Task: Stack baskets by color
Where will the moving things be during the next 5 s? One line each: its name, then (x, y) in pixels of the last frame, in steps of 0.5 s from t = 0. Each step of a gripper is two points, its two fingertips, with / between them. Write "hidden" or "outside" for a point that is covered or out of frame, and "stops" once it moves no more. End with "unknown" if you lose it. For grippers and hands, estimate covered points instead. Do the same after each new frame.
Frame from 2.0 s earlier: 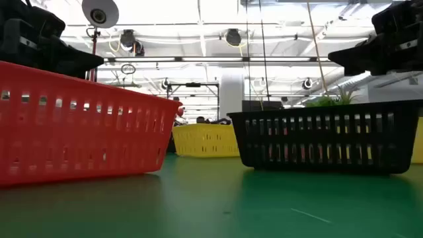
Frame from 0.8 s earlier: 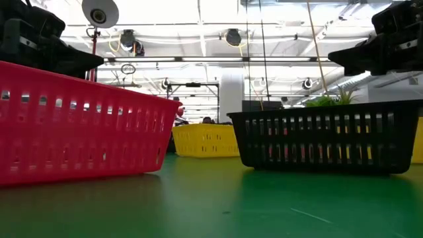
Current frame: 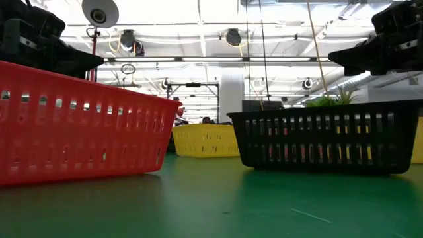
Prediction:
robot's left gripper: (103, 60)/(101, 59) (103, 60)/(101, 59) (103, 60)/(101, 59) (103, 58)/(101, 57) (107, 51)/(106, 49) outside outside outside outside stops
robot's right gripper: (331, 57)/(331, 57) (331, 57)/(331, 57) (331, 57)/(331, 57) (331, 57)/(331, 57) (331, 58)/(331, 58) (331, 58)/(331, 58) (331, 58)/(331, 58) (331, 58)/(331, 58) (331, 57)/(331, 57) outside outside

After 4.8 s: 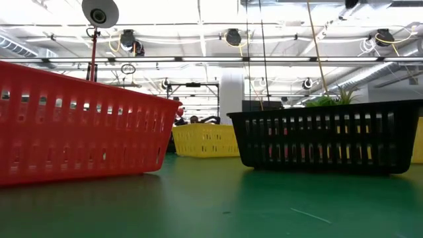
robot's left gripper: outside outside outside outside outside (154, 62)/(158, 60) (136, 92)/(145, 92) (144, 95)/(153, 93) (157, 113)/(167, 113) (157, 126)/(166, 128) (161, 130)/(169, 131)

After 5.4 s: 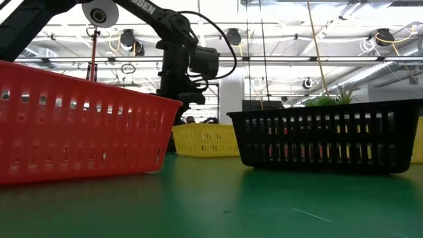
black slotted plastic basket: (153, 140) (154, 140) (154, 139) (154, 131) (161, 103) (184, 68) (205, 51) (210, 52) (212, 56) (213, 60) (210, 66)
robot's left gripper: (166, 132)/(172, 133) (164, 138)/(165, 138) (153, 140)/(157, 142) (155, 132)/(155, 132) (167, 94)/(167, 94) (193, 62)/(193, 62) (214, 40)/(214, 40) (219, 48)/(219, 48) (218, 52)/(218, 52) (220, 55)/(220, 55) (213, 65)/(213, 65)
robot's right gripper: outside outside outside outside outside outside outside (235, 6)/(238, 13) (238, 19)/(240, 23) (235, 23)/(236, 27) (235, 34)/(235, 37)

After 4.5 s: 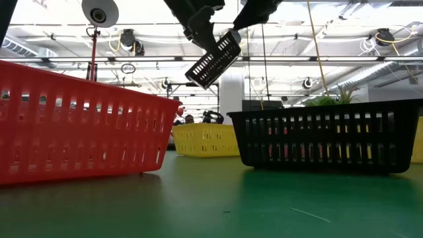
black slotted plastic basket: (213, 60) (210, 66) (213, 80) (219, 99) (225, 117) (223, 123) (219, 126) (214, 129) hidden hidden hidden
robot's left gripper: (220, 55)/(221, 55) (213, 65)/(213, 65) (219, 68)/(219, 68) (234, 105)/(234, 105) (232, 112)/(232, 112) (224, 119)/(224, 119) (214, 123)/(214, 123) (214, 122)/(214, 123) (214, 120)/(215, 124) (214, 100)/(216, 104) (199, 100)/(203, 98)
robot's right gripper: (235, 24)/(235, 28) (236, 34)/(236, 37) (267, 27)/(270, 30) (276, 24)/(280, 27) stops

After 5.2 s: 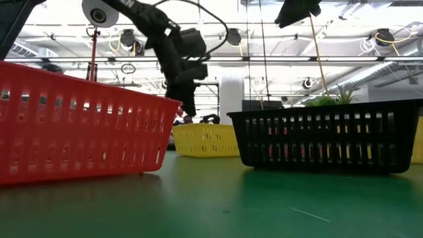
robot's left gripper: (194, 115)/(195, 114) (193, 131)/(193, 131) (194, 129)/(194, 129) (193, 129)/(193, 129) (189, 131)/(189, 131) (188, 130)/(188, 130) (191, 90)/(191, 90) (175, 74)/(176, 73) (144, 73)/(145, 72) (168, 50)/(170, 48) (192, 26)/(194, 25)
robot's right gripper: (275, 22)/(279, 26) (275, 22)/(279, 26) (275, 22)/(279, 26) (275, 22)/(279, 26) (274, 18)/(278, 23) (273, 13)/(277, 20) (278, 19)/(283, 25) (296, 31)/(303, 37) (302, 38)/(308, 43) (314, 58)/(317, 64) (354, 63)/(355, 72)

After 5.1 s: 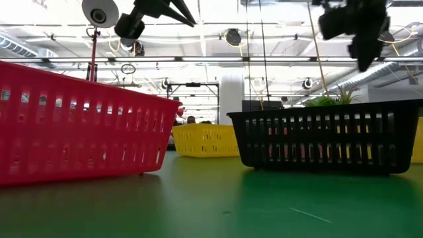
yellow slotted plastic basket: (211, 140) (211, 140) (211, 140) (211, 140) (211, 140) (214, 138) (235, 79) (283, 33) (323, 29) (375, 47) (382, 59)
robot's left gripper: (193, 26)/(195, 25) (194, 30)/(195, 29) (190, 29)/(191, 27) (178, 8)/(179, 5) (175, 7)/(176, 5) (173, 13)/(174, 11) (174, 11)/(175, 9) outside outside outside (196, 6)/outside
robot's right gripper: (365, 54)/(365, 65) outside (338, 6)/(348, 39) (243, 75)/(241, 88) (240, 125)/(232, 126) (234, 128)/(234, 128) (253, 62)/(253, 62) (314, 18)/(314, 18) (364, 16)/(363, 17) (407, 34)/(406, 34) (407, 52)/(407, 52)

